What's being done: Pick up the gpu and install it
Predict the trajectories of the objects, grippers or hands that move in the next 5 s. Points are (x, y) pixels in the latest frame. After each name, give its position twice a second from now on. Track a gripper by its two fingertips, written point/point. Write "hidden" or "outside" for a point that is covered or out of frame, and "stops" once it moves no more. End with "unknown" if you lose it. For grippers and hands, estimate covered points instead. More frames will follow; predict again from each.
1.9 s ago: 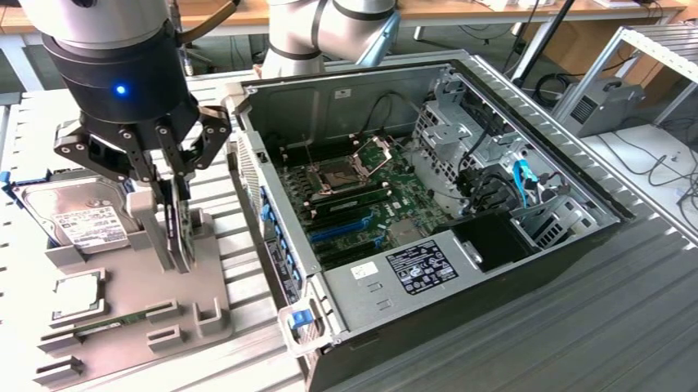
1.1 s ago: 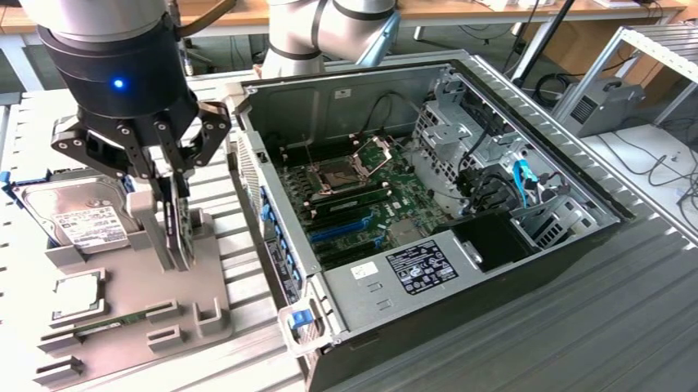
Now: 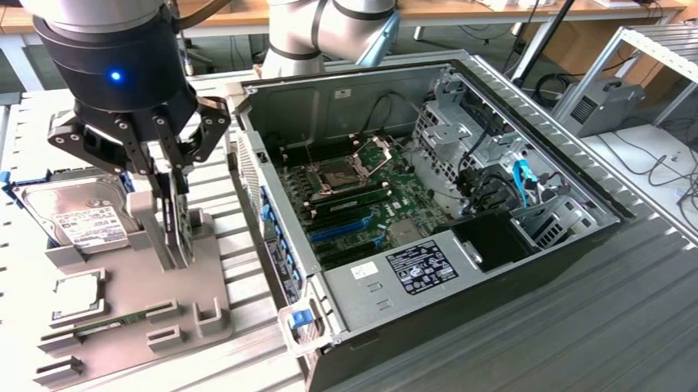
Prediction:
graphics card: (174, 209) (174, 208) (173, 206) (172, 204) (171, 202) (170, 201) (170, 199) (169, 197) (168, 195) stops
gripper: (182, 188)/(164, 191) (181, 186)/(164, 189) (181, 185)/(163, 188) (181, 183)/(162, 186) (180, 181)/(162, 184) (179, 180)/(161, 183) (179, 177)/(160, 181) (178, 176)/(160, 179) (178, 174)/(159, 177) stops

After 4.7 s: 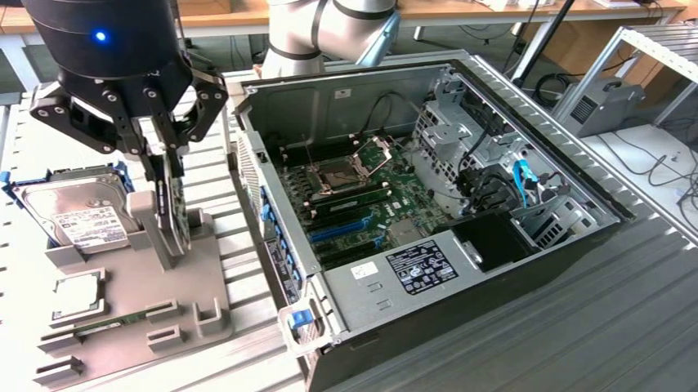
graphics card: (167, 193) (166, 191) (169, 188) (184, 179) (198, 171) (213, 162) (231, 156) (237, 155) (242, 154) (246, 153) (251, 152)
gripper: (177, 171)/(158, 174) (176, 169)/(157, 172) (176, 167)/(157, 170) (175, 165)/(156, 168) (175, 153)/(155, 155) (200, 148)/(181, 151) (235, 142)/(217, 144) (241, 141)/(223, 143) (246, 140)/(228, 142) (250, 139)/(233, 141) (255, 138)/(238, 140)

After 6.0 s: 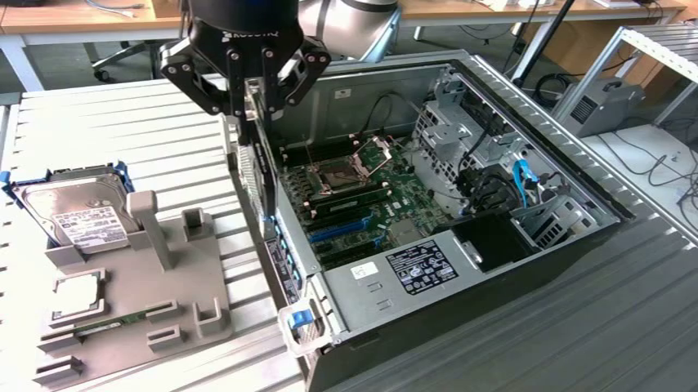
graphics card: (261, 150) (265, 149) (270, 149) (274, 148) (279, 147) (284, 146) (289, 145) (294, 144) (298, 143) (302, 142) (306, 142)
gripper: (265, 136)/(248, 139) (269, 135)/(252, 138) (276, 134)/(259, 137) (279, 134)/(262, 136) (282, 133)/(266, 135) (287, 132)/(271, 135) (291, 131)/(275, 134) (296, 131)/(280, 133) (300, 130)/(284, 132) (304, 129)/(288, 131) (308, 128)/(292, 131)

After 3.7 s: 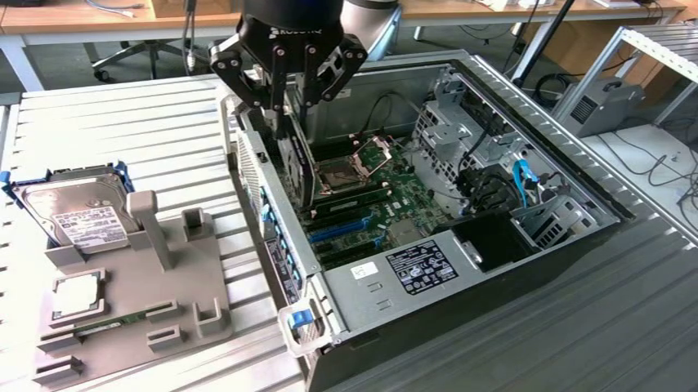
graphics card: (296, 144) (299, 143) (303, 142) (307, 141) (311, 141) (315, 140) (320, 139) (325, 138) (329, 136) (334, 135) (339, 134)
gripper: (298, 130)/(282, 133) (302, 130)/(286, 132) (306, 129)/(290, 131) (310, 128)/(294, 130) (314, 127)/(299, 130) (318, 127)/(302, 129) (321, 126)/(306, 128) (325, 125)/(311, 127) (330, 124)/(315, 126) (336, 123)/(321, 125) (342, 122)/(327, 124)

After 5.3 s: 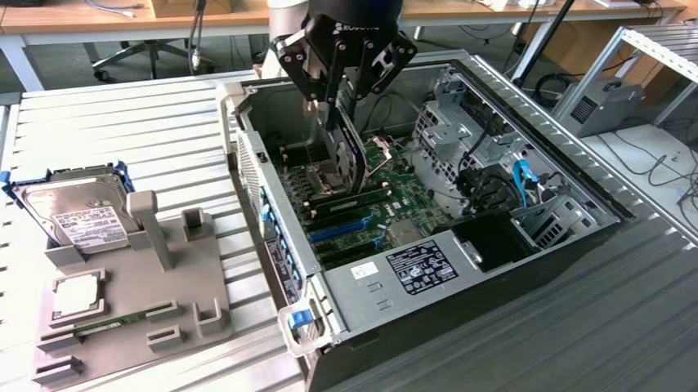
graphics card: (342, 134) (347, 133) (352, 132) (357, 131) (362, 130) (367, 129) (372, 128) (376, 126) (380, 125) (384, 124) (389, 124)
gripper: (345, 122)/(330, 124) (349, 121)/(335, 123) (354, 120)/(340, 122) (359, 119)/(345, 121) (363, 118)/(349, 120) (369, 117)/(355, 119) (373, 117)/(360, 119) (378, 116)/(364, 118) (382, 115)/(369, 117) (386, 114)/(373, 116) (390, 114)/(377, 115)

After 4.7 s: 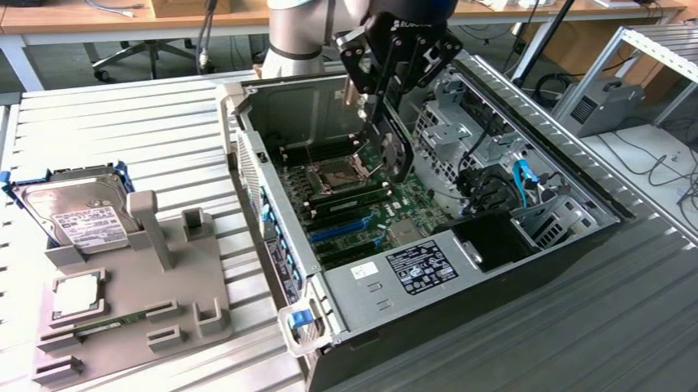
graphics card: (386, 124) (391, 123) (395, 122) (400, 121) (405, 120) (410, 119) (416, 118) (421, 117) (426, 115) (431, 113) (435, 112)
gripper: (388, 114)/(375, 116) (392, 113)/(379, 115) (396, 113)/(383, 114) (401, 112)/(388, 113) (407, 111)/(394, 112) (411, 110)/(399, 112) (416, 109)/(404, 111) (423, 108)/(411, 110) (429, 107)/(417, 108) (435, 105)/(423, 106) (439, 103)/(427, 105)

